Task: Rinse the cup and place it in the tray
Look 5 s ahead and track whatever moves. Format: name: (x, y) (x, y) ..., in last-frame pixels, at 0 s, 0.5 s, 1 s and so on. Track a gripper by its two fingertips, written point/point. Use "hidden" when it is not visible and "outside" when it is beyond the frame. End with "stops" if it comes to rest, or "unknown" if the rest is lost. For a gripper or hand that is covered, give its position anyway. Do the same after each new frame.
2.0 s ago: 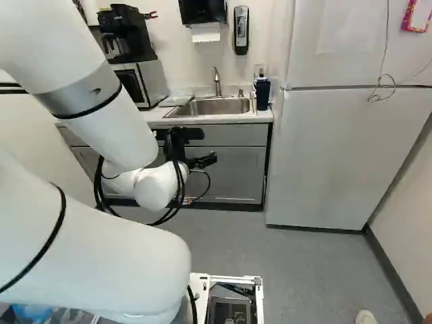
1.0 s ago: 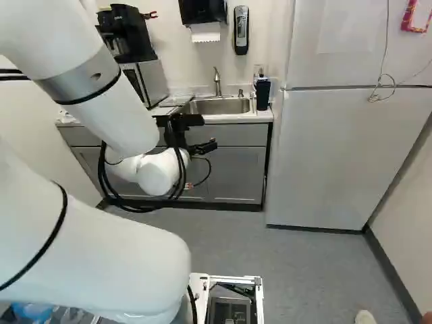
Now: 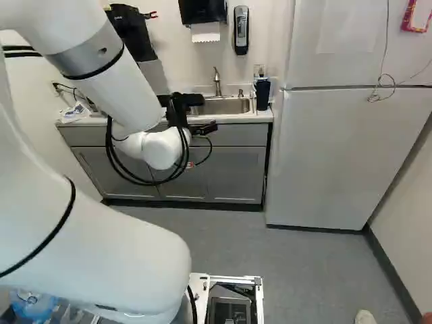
black robot gripper: (169, 124)/(215, 122) (169, 116)/(215, 114) (169, 109)/(215, 107) (169, 101)/(215, 99) (169, 93)/(215, 91) (169, 87)/(215, 85) (169, 81)/(215, 79) (169, 74)/(215, 72) (169, 68)/(214, 66) (168, 62)/(214, 60) (168, 57)/(214, 55)

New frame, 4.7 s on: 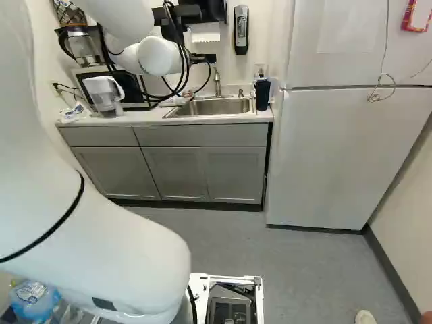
chrome faucet handle: (216, 72) (216, 72) (211, 72) (209, 72) (205, 72) (187, 74) (173, 77) stops

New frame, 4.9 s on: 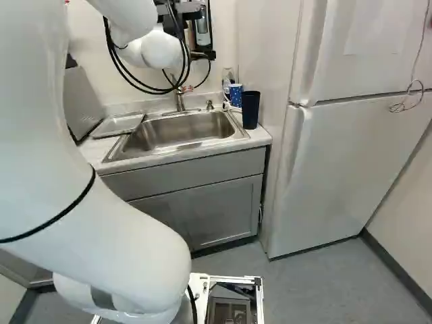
black robot gripper: (172, 56)/(214, 54) (171, 59)/(209, 58) (169, 63)/(205, 63) (167, 67)/(201, 67) (165, 72)/(197, 72) (167, 75)/(197, 76) (169, 75)/(198, 77) (171, 75)/(199, 78) (171, 75)/(200, 78) (171, 73)/(200, 77) (172, 72)/(202, 76)

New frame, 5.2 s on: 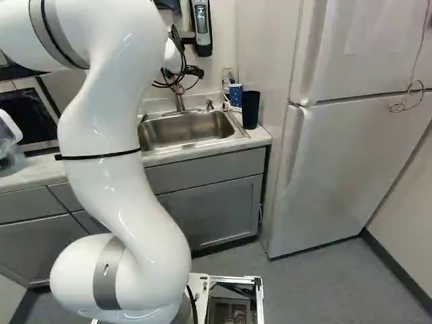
black robot gripper: (172, 71)/(203, 75) (172, 68)/(203, 71) (172, 65)/(203, 68) (171, 63)/(202, 65) (168, 65)/(200, 68) (164, 71)/(197, 73) (161, 89)/(195, 90) (160, 101)/(193, 101) (160, 98)/(193, 98) (160, 81)/(195, 83) (162, 71)/(196, 74)

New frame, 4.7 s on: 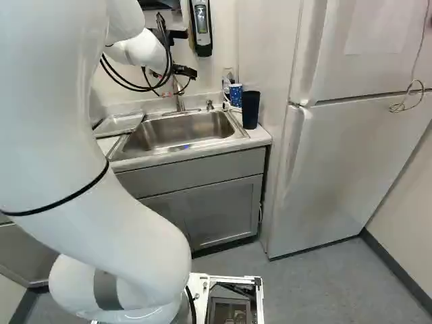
black robot gripper: (161, 73)/(195, 76) (163, 70)/(196, 72) (165, 69)/(198, 72) (169, 70)/(200, 73) (172, 70)/(201, 73) (173, 69)/(202, 72) (169, 72)/(199, 75) (165, 77)/(196, 80) (161, 91)/(192, 91) (157, 104)/(189, 105) (152, 113)/(186, 113)

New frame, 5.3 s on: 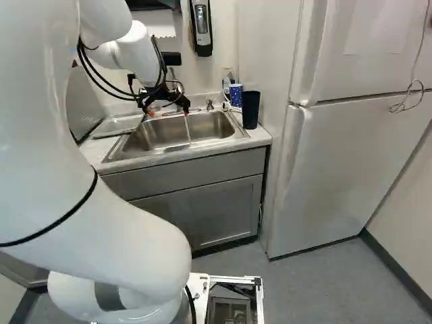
black robot gripper: (151, 115)/(186, 114) (151, 115)/(186, 115) (148, 111)/(185, 115) (149, 105)/(184, 114) (152, 101)/(184, 112) (155, 100)/(189, 107) (160, 97)/(195, 100) (162, 95)/(197, 96) (164, 93)/(198, 95) (171, 90)/(205, 96) (179, 88)/(211, 96)

